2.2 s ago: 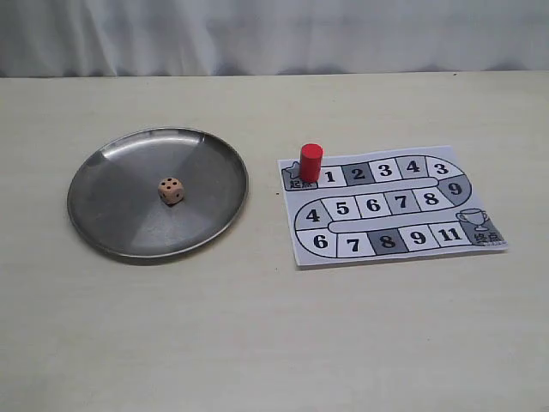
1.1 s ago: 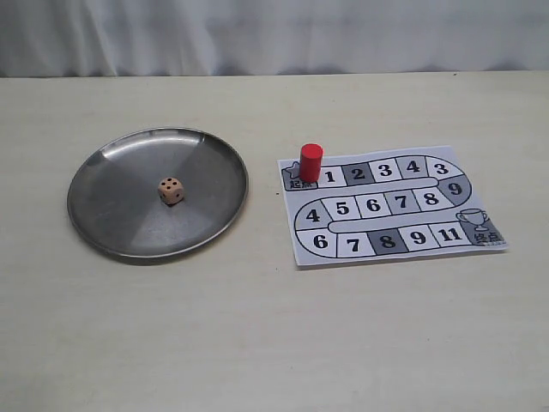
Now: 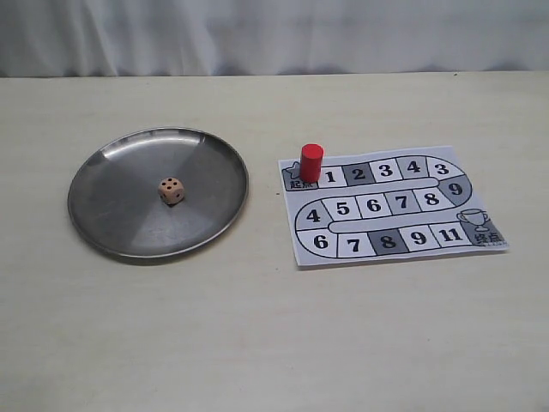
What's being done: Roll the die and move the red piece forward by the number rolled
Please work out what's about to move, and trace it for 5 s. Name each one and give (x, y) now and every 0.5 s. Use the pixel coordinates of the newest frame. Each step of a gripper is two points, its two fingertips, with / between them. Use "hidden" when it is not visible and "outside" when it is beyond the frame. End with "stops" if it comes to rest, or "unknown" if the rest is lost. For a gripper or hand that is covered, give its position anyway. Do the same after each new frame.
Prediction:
wooden die: (171, 191) (171, 191) (171, 191) hidden hidden hidden hidden (361, 169) (375, 189) (397, 223) (411, 243)
robot's right gripper: outside (369, 192)/(371, 191) (301, 184)/(304, 182) (285, 115)/(289, 114) (172, 169)/(180, 166) (112, 196)/(147, 173) (132, 198)/(155, 179) (252, 119)/(272, 106) (341, 193)/(361, 184) (329, 187)/(368, 171) (329, 157)/(372, 140)

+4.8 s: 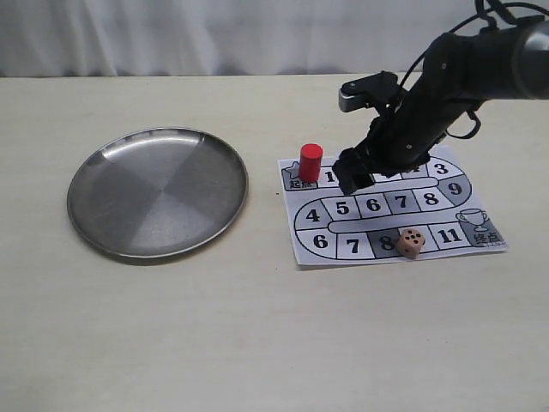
red cylinder piece: (311, 163) (311, 163) (311, 163) (311, 163) (311, 163) (311, 163) (311, 163) (311, 163) (310, 163) (311, 160) (330, 149)
robot's right gripper: (328, 183)/(369, 166) (346, 170)/(388, 148) (419, 249)/(455, 216) (434, 288)/(466, 250) (429, 275)/(461, 238) (310, 132)/(352, 116) (284, 150)/(321, 136) (265, 161)/(301, 141) (268, 160)/(303, 140) (274, 144)/(295, 133) (298, 126)/(319, 115)

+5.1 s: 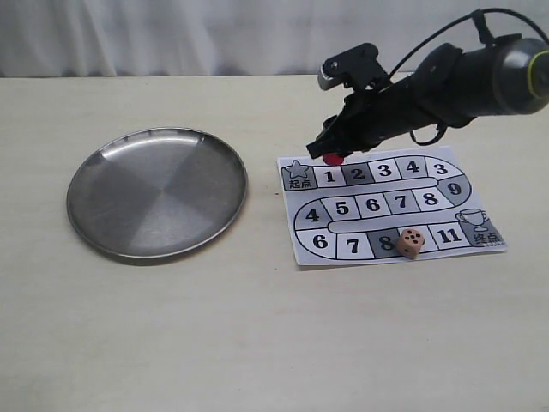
red cylinder piece: (334, 147) (336, 157) (349, 146) (368, 155) (374, 154) (385, 138) (396, 153) (423, 132) (418, 154) (448, 154) (451, 159)
robot's right gripper: (302, 140)/(323, 129) (307, 159)/(327, 149) (317, 108)/(340, 96) (339, 160)/(360, 150) (343, 107)/(367, 96) (356, 139)/(379, 129) (359, 151)/(381, 142) (390, 131)/(413, 123) (387, 141)/(411, 133) (417, 155)/(441, 148) (422, 149)/(446, 143)

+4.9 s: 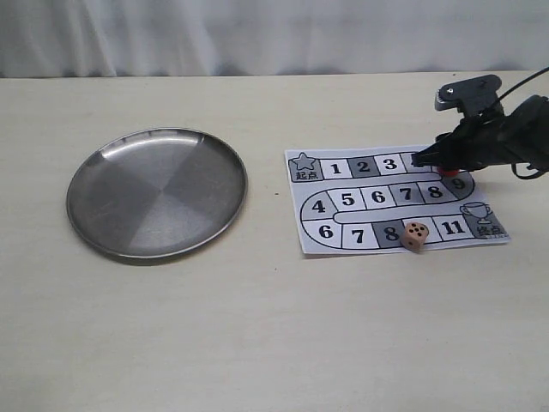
robot's right gripper: (421, 150)/(446, 144) (424, 146)/(449, 140) (421, 139)/(446, 135) (421, 139)/(446, 134) (413, 145)/(448, 140) outside outside outside outside outside outside

